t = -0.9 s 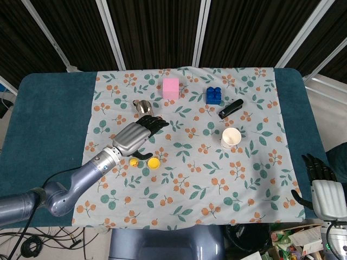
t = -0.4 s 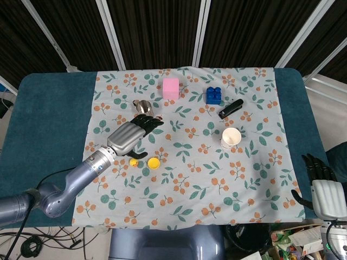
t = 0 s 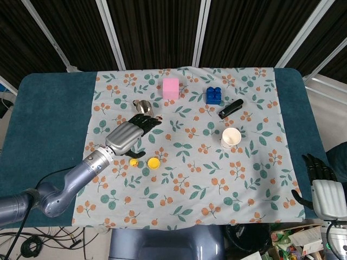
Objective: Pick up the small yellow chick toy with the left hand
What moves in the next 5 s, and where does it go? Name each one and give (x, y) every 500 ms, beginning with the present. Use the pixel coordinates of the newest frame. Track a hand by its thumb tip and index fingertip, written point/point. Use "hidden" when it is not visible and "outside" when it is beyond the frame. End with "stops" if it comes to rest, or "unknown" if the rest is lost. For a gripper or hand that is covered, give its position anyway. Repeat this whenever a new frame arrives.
small yellow chick toy: (133, 162) (133, 162) (133, 162) (133, 162) (133, 162) (133, 162) (133, 161) (141, 155) (148, 160) (152, 162) (153, 162)
left robot hand: (145, 153)/(162, 122) (124, 161)/(138, 132) (119, 170)/(133, 148) (125, 169)/(137, 152) (129, 167)/(139, 154) (132, 168)/(139, 156) (134, 166)/(140, 156) (142, 160)/(148, 150) (147, 165)/(155, 155) (150, 167)/(162, 152) (140, 158)/(155, 133)

